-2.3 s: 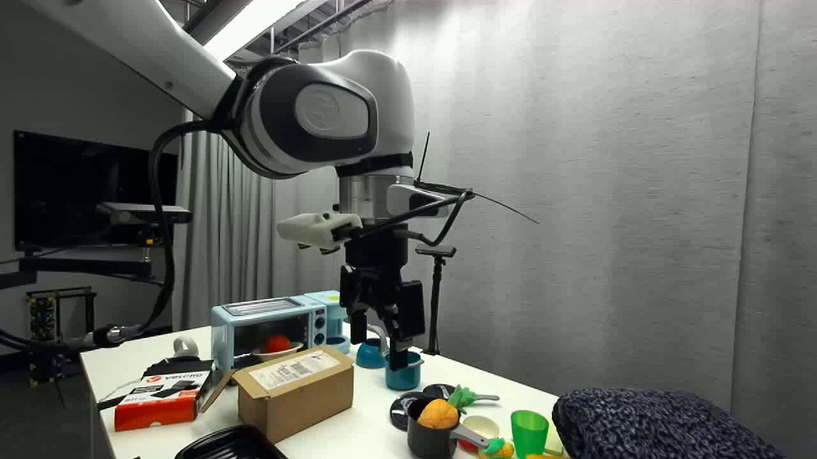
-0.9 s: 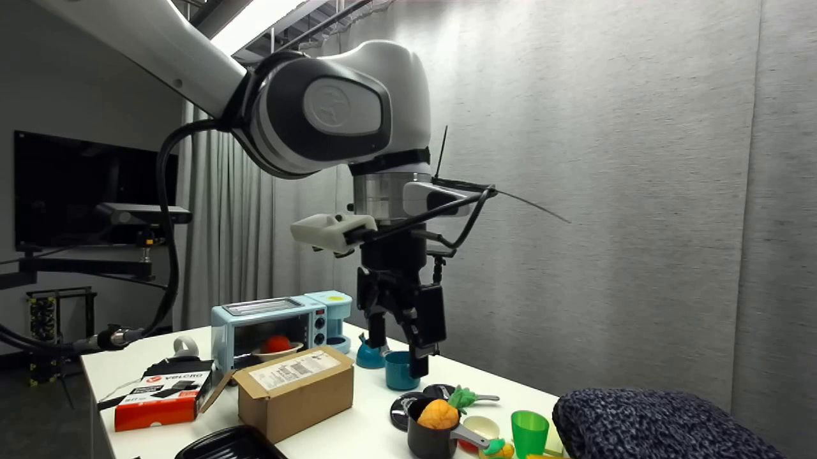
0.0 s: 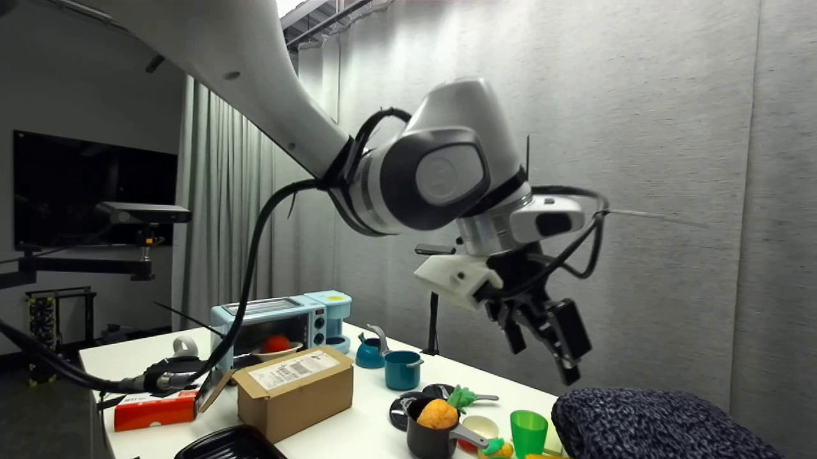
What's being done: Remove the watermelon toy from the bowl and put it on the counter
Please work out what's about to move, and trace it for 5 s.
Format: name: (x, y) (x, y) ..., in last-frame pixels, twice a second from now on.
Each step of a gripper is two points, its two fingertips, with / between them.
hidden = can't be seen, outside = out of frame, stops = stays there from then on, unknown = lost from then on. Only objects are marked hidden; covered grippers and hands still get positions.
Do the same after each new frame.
gripper: (576, 378)/(525, 351) (489, 392)/(461, 368) (488, 395)/(460, 372) (537, 435)/(503, 408) outside/(579, 445) outside outside outside outside outside outside

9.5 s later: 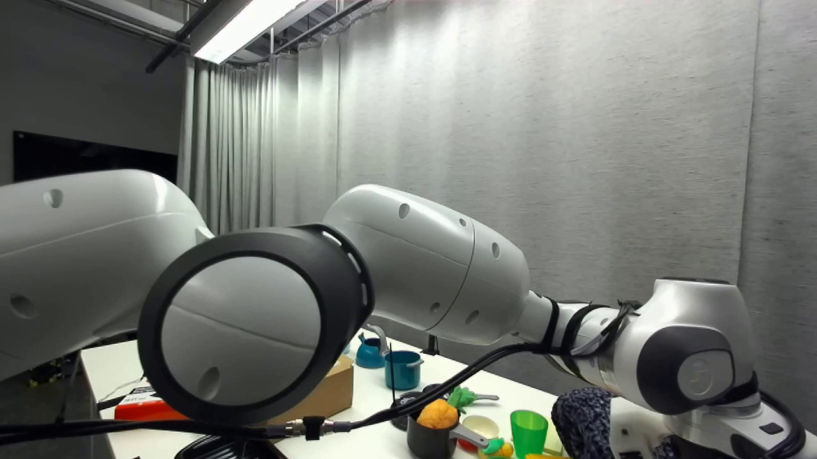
watermelon slice toy: hidden hidden hidden hidden hidden hidden hidden (609, 452) (545, 452) (516, 457) (492, 455)
gripper: outside outside outside outside outside outside outside (616, 454)/(615, 452) outside outside outside

